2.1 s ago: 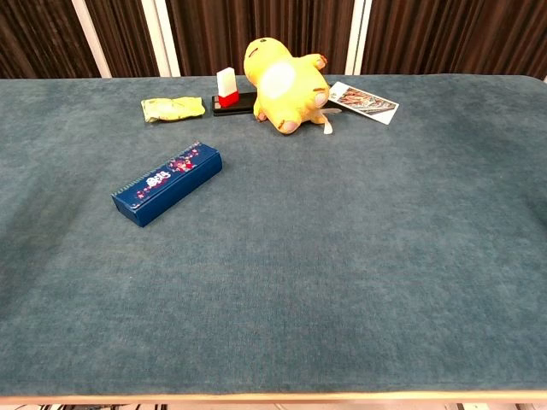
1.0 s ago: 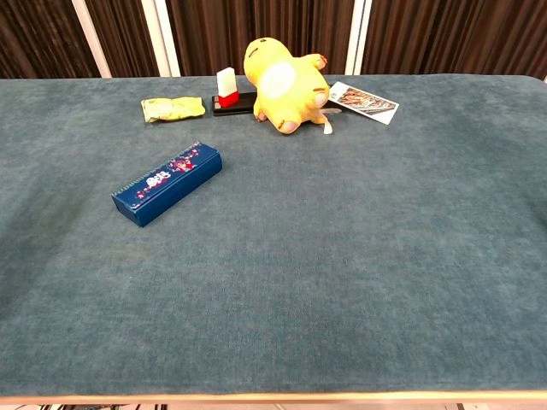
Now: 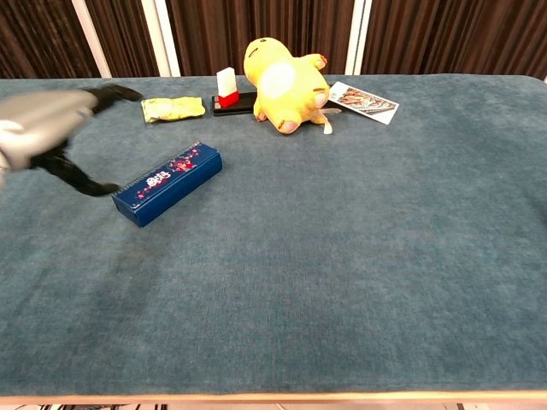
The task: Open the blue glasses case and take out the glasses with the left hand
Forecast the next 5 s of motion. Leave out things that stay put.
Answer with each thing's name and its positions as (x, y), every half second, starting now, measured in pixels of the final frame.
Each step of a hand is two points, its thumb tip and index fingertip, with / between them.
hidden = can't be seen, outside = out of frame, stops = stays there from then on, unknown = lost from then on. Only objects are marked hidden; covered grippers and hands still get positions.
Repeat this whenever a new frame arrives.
blue glasses case: (168, 183) (168, 182) (167, 181) (166, 180) (166, 180) (166, 180) (166, 180) (167, 179) (167, 175) (168, 168) (169, 171)
left robot hand: (118, 187)/(141, 97) (151, 206)/(173, 123) (119, 193)/(136, 113) (91, 177)/(104, 98) (104, 179)/(118, 104) (112, 183)/(127, 117) (122, 188)/(137, 126) (124, 182)/(140, 132) (120, 165)/(136, 126) (109, 142)/(125, 105) (106, 139)/(126, 97)

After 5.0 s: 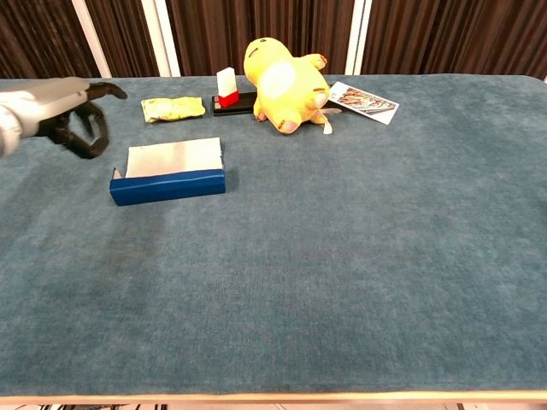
blue glasses case: (169, 171) (169, 172) (163, 175) (137, 189) (139, 208) (144, 215) (146, 216) (149, 218) (150, 224) stops
left robot hand: (106, 139)/(126, 97) (89, 182)/(113, 154) (94, 203)/(114, 182) (85, 215)/(98, 205) (135, 226)/(160, 209) (157, 201)/(194, 160) (133, 199)/(170, 163) (105, 200)/(144, 164) (90, 203)/(130, 170) (132, 182)/(155, 162) (151, 183)/(169, 171)

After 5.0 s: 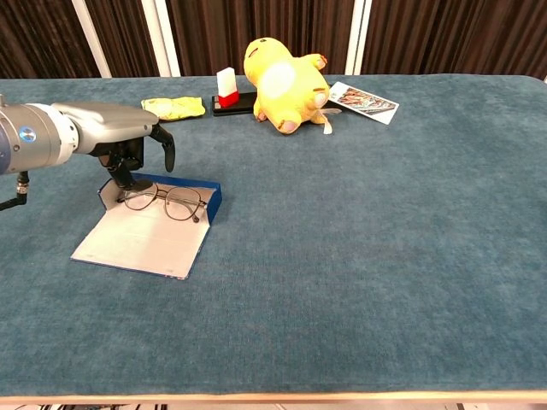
blue glasses case: (150, 224) (150, 224) (147, 226) (141, 224) (131, 198) (114, 195) (111, 188) (109, 179) (109, 185) (114, 190) (114, 190)
wire-frame glasses: (162, 200) (162, 200) (160, 202) (153, 200) (138, 172) (118, 173) (113, 169) (111, 172) (107, 218) (105, 223) (105, 223)
left robot hand: (151, 183)/(169, 171) (156, 187)/(171, 176) (158, 187)/(170, 179) (153, 184)/(164, 177) (136, 155)/(146, 146) (117, 155)/(125, 145) (111, 148)/(120, 138) (107, 140)/(116, 127) (105, 149)/(112, 133) (101, 156)/(110, 124) (109, 208)/(119, 195)

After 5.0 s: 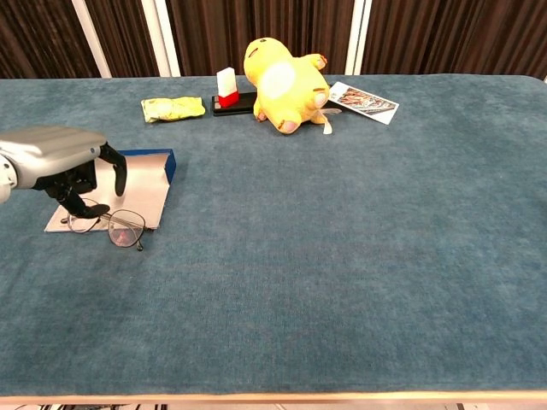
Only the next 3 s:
wire-frame glasses: (105, 223) (105, 223) (105, 223) (110, 215) (179, 203) (212, 220) (212, 220)
left robot hand: (109, 208)/(119, 195) (108, 216)/(116, 207) (107, 216)/(113, 210) (112, 207)/(115, 206) (179, 196)/(182, 194) (213, 206)/(225, 179) outside

